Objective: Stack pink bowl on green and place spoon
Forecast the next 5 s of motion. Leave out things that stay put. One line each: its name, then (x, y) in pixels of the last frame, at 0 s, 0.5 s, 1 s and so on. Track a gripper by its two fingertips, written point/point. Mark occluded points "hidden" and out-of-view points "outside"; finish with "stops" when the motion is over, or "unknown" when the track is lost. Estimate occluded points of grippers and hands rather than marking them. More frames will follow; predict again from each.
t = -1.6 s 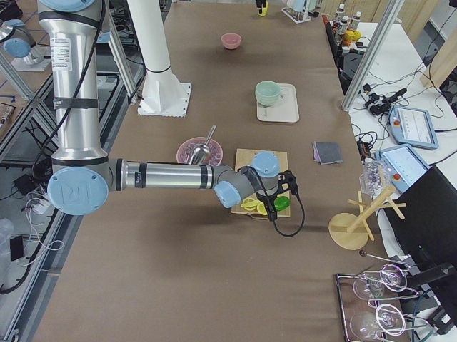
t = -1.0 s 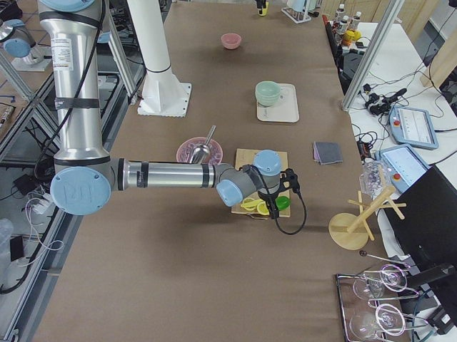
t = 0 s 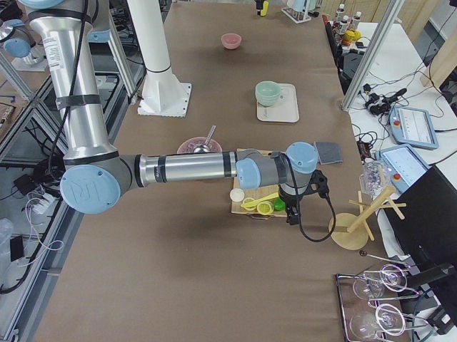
small pink bowl: (231, 41) (231, 41) (231, 41) (231, 41) (231, 41) (231, 41) (233, 42) (240, 45) (247, 48) (255, 55) (263, 65)
left gripper: (258, 15)/(259, 14) (259, 13)/(259, 12) (259, 12)/(260, 10) (258, 12)/(259, 11) (255, 18)/(256, 16) (249, 26)/(250, 24) (242, 35)/(243, 33) (246, 39)/(247, 37) (250, 43)/(251, 42) (255, 50)/(256, 49) (262, 60)/(263, 58)
right gripper: (291, 225)/(296, 222) (290, 224)/(295, 221) (288, 223)/(294, 219) (286, 217)/(291, 214) (280, 199)/(287, 197) (275, 184)/(282, 182) (272, 176)/(278, 174) (272, 173)/(278, 171) (273, 169)/(278, 167) (271, 170)/(276, 167) (267, 175)/(271, 171)

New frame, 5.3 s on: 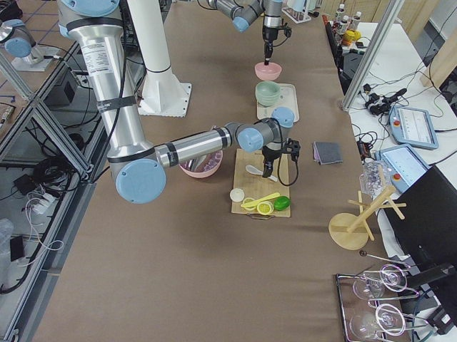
small pink bowl: (268, 71) (268, 78) (268, 85) hidden hidden hidden hidden (268, 86) stops
white spoon: (259, 172) (259, 172) (259, 172) (262, 156) (266, 135) (269, 115) (270, 100) (271, 86) (273, 91) stops
left gripper: (266, 66)/(267, 64) (269, 70)/(269, 68) (272, 74)/(271, 71) (270, 69)/(270, 66) (268, 61)/(268, 58) (266, 53)/(266, 50) (264, 47)/(264, 44) (262, 41)/(262, 38) (264, 43)/(264, 41) (263, 31)/(264, 29) (262, 19)/(263, 17)
right gripper: (265, 178)/(268, 173) (264, 180)/(267, 174) (262, 183)/(265, 176) (265, 164)/(267, 159) (269, 142)/(271, 138) (272, 119)/(274, 117) (272, 101)/(273, 99) (270, 84)/(271, 82) (274, 101)/(274, 97) (281, 152)/(283, 148) (288, 203)/(293, 200)

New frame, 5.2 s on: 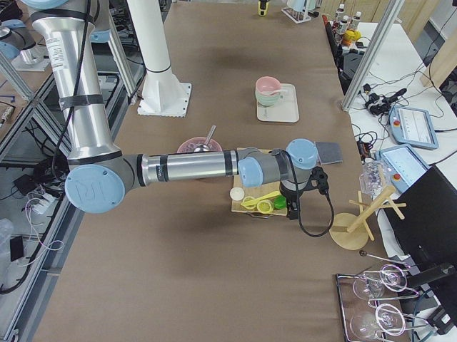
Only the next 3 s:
left gripper: (262, 15)/(263, 14) (260, 13)/(261, 11) (258, 10)/(259, 9) stops

